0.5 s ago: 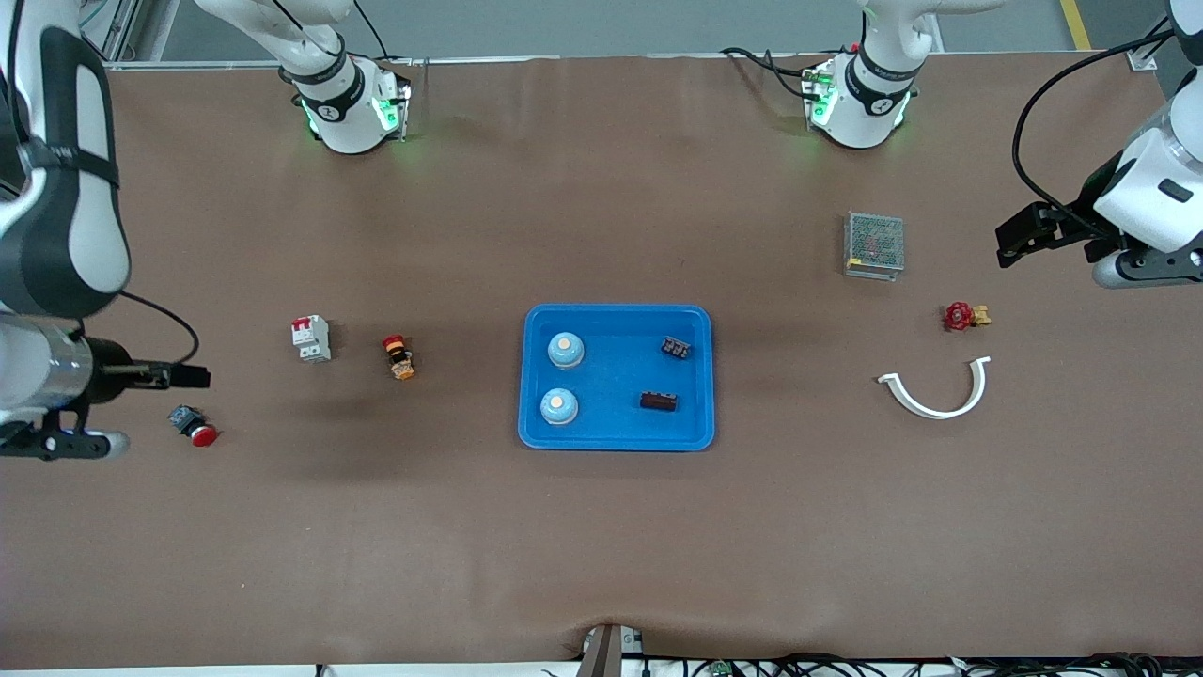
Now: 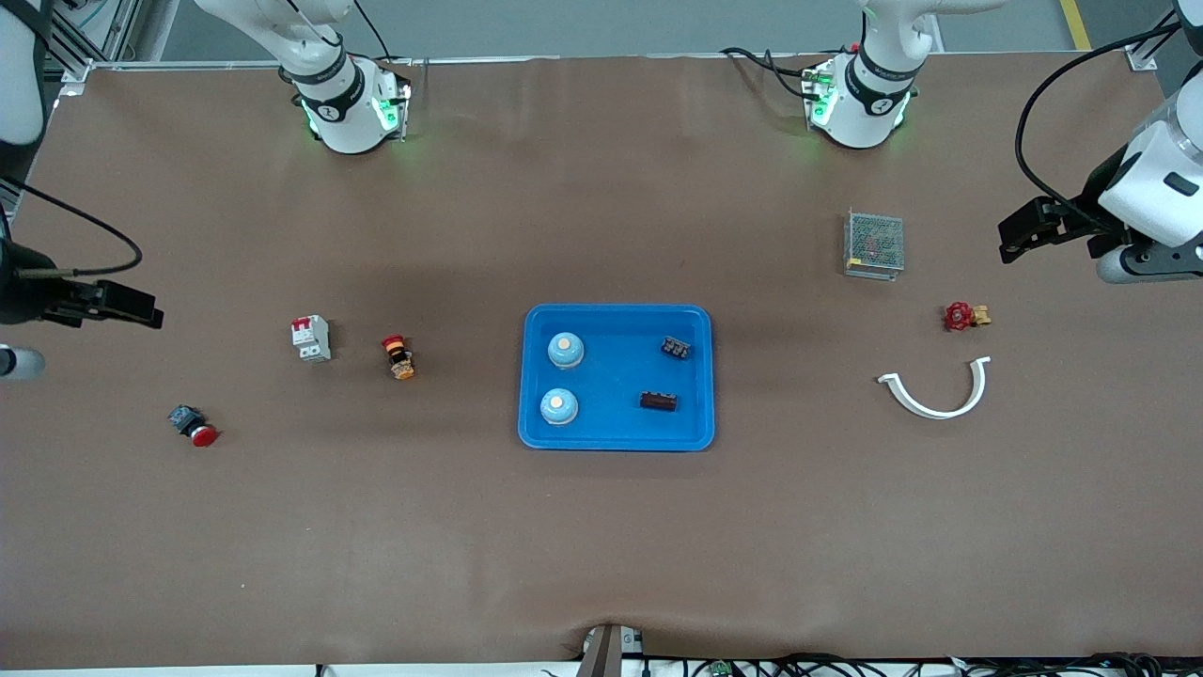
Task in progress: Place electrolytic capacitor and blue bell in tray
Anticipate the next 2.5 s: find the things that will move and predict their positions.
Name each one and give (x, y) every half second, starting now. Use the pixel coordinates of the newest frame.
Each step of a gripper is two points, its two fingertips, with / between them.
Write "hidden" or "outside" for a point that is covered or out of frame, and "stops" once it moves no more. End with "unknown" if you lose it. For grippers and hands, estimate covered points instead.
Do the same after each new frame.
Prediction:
robot's left gripper: (1006, 257)/(1086, 252) (1008, 245)/(1089, 240) (1011, 239)/(1093, 234) (1015, 234)/(1098, 228) (1016, 227)/(1099, 222) (1012, 225)/(1094, 220)
robot's right gripper: (87, 320)/(160, 321) (101, 280)/(178, 278) (72, 251)/(153, 248) (35, 227)/(121, 226) stops

